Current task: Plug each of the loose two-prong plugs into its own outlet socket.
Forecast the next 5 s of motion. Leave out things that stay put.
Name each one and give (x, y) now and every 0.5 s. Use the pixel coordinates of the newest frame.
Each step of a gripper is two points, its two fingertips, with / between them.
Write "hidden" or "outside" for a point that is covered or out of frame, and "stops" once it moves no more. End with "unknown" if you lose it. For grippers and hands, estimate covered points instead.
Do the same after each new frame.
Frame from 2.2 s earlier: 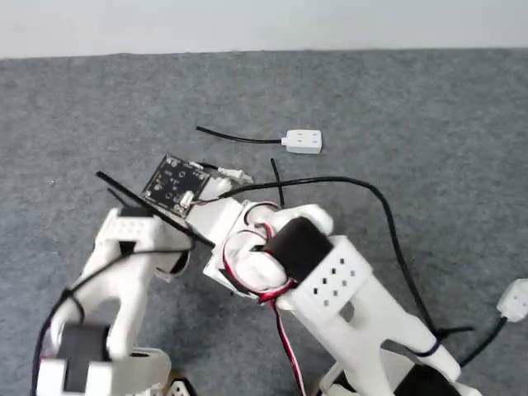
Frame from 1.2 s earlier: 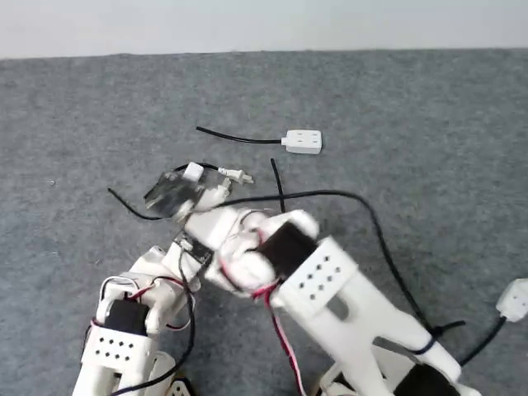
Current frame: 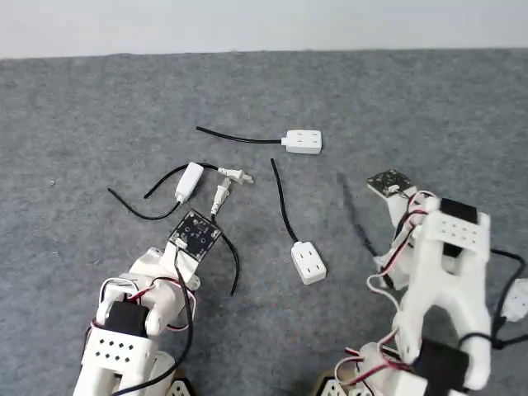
white outlet socket with black cord: (300, 243) (300, 243) (300, 243) (301, 243) (301, 243) (290, 241) (273, 237) (265, 236) (257, 236) stops
white two-prong plug with straight black cord: (372, 247) (360, 240) (353, 237) stops
left gripper: (172, 273)/(179, 280) (209, 267)/(250, 264) (254, 262)/(303, 253) (289, 260)/(320, 253) (287, 261)/(318, 259) (273, 261)/(305, 262) (258, 258)/(291, 259) (251, 259)/(284, 261) (244, 264)/(289, 266) (237, 265)/(290, 266) (225, 247)/(252, 249)
right gripper: (386, 278)/(398, 271) (375, 270)/(388, 264) (370, 265)/(383, 260) stops

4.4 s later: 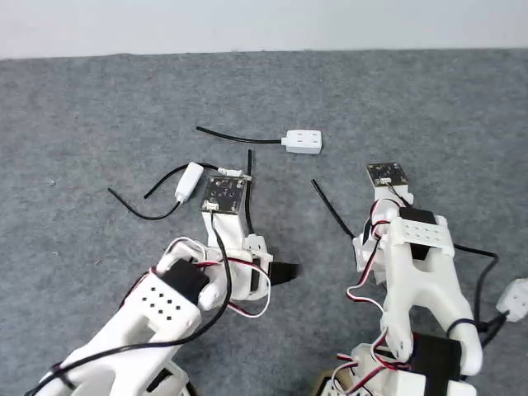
white two-prong plug with straight black cord: (353, 237) (353, 237) (353, 237) (356, 239) (358, 240) (360, 240) (360, 239) (361, 234) (338, 217) (289, 206) (269, 216)
left gripper: (239, 269)/(298, 270) (227, 251)/(259, 252) (218, 236)/(229, 238) (219, 232)/(230, 234) (218, 231)/(229, 233) (218, 231)/(229, 233) (218, 231)/(229, 233) (219, 231)/(229, 233) (218, 228)/(228, 232) (216, 233)/(225, 239) (216, 249)/(225, 256)
right gripper: (371, 265)/(384, 260) (370, 265)/(383, 259) (370, 265)/(383, 258) (374, 267)/(386, 259) (379, 268)/(390, 259) (381, 268)/(393, 259) (381, 267)/(393, 258) (379, 262)/(391, 254) (355, 251)/(367, 244) (302, 244)/(316, 238) (275, 249)/(288, 242)

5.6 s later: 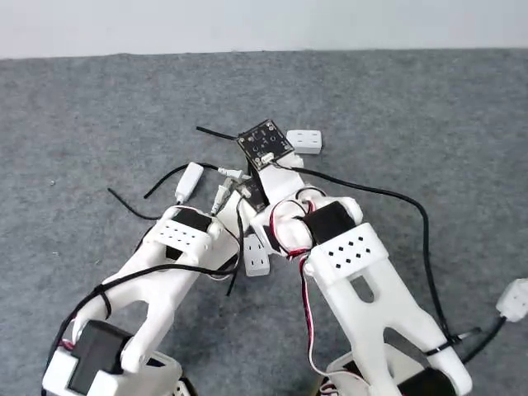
white outlet socket with black cord: (254, 236) (254, 236) (254, 237) (254, 238) (254, 242) (255, 244) (254, 245) (260, 246) (265, 253) (265, 262) (265, 263)
white two-prong plug with straight black cord: (267, 215) (261, 218) (255, 221) (249, 224) (250, 229) (250, 231) (245, 231) (241, 231) (241, 231) (251, 233) (255, 237)
left gripper: (217, 255)/(225, 262) (197, 257)/(206, 263) (177, 259)/(186, 265) (157, 261)/(167, 266) stops
right gripper: (274, 248)/(287, 242) (267, 251)/(280, 244) (260, 253)/(273, 246) (253, 256)/(266, 248) (253, 261)/(265, 254) (252, 264)/(265, 258) (249, 264)/(262, 258) (245, 270)/(257, 263) (242, 275)/(255, 267) stops

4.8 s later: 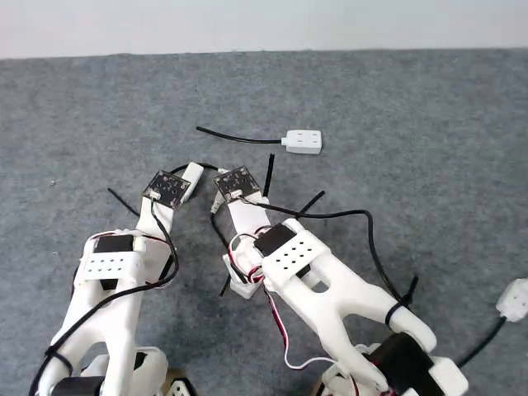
white outlet socket with black cord: (265, 263) (264, 262) (272, 262) (298, 247) (297, 246) (297, 245) hidden hidden hidden (515, 269) (515, 269)
white two-prong plug with straight black cord: (258, 236) (251, 238) (263, 234) (302, 220) (295, 216) (290, 213) hidden hidden hidden (519, 263) (519, 263)
white outlet socket with black cord: (503, 316) (503, 316) (503, 316) (503, 316) (503, 316) (503, 316) (503, 316) (507, 319) (513, 325) (519, 331) (521, 333)
left gripper: (157, 261)/(167, 266) (157, 261)/(167, 266) (157, 261)/(167, 266) (157, 261)/(167, 266) (157, 261)/(167, 266) (157, 260)/(167, 265) (157, 259)/(167, 264) (158, 254)/(171, 259) (159, 246)/(179, 253) (160, 238)/(187, 246) (165, 223)/(195, 233)
right gripper: (244, 276)/(257, 269) (243, 276)/(257, 270) (252, 271)/(265, 265) (281, 257)/(295, 253) (281, 257)/(295, 253) (331, 257)/(345, 256) (457, 257)/(470, 262) (484, 260)/(497, 265) (444, 264)/(457, 268) (405, 269)/(417, 270) (389, 270)/(400, 270)

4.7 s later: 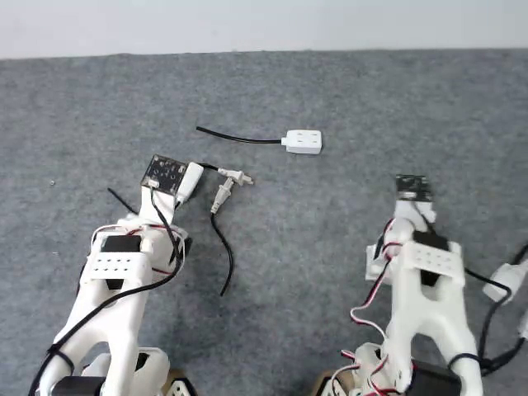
white outlet socket with curved black cord: (176, 194) (177, 194) (178, 194) (178, 193) (177, 190) (179, 187) (180, 184) (177, 183) (178, 183) (176, 193) (172, 215)
left gripper: (161, 235)/(191, 243) (168, 215)/(197, 226) (175, 195)/(204, 208) (178, 183)/(204, 196) (178, 180)/(204, 192) (181, 174)/(216, 187) (182, 169)/(227, 184) (179, 167)/(231, 182) (181, 169)/(215, 181) (178, 182)/(202, 191) (170, 206)/(196, 213)

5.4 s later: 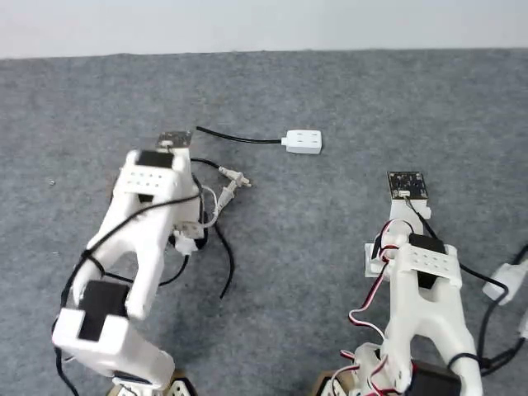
white outlet socket with curved black cord: (176, 246) (196, 255) (200, 253) (200, 253) (200, 253) (200, 253) (200, 254) (194, 256) stops
white two-prong plug with wavy black cord: (223, 228) (223, 228) (223, 228) (223, 228) (223, 228) (223, 228) (223, 228) (223, 228) (222, 232) (275, 234) (359, 233)
left gripper: (172, 237)/(200, 241) (192, 244)/(219, 243) (194, 240)/(228, 238) (176, 236)/(217, 224) (124, 256)/(163, 240) (103, 254)/(128, 237) (98, 250)/(120, 233) stops
right gripper: (387, 267)/(398, 267) (387, 267)/(398, 267) (387, 267)/(398, 267) (387, 267)/(398, 267) (370, 266)/(382, 264) (302, 230)/(314, 227) (240, 231)/(252, 226) (213, 252)/(226, 245) (213, 260)/(223, 254) (283, 248)/(290, 244) (388, 226)/(394, 223)

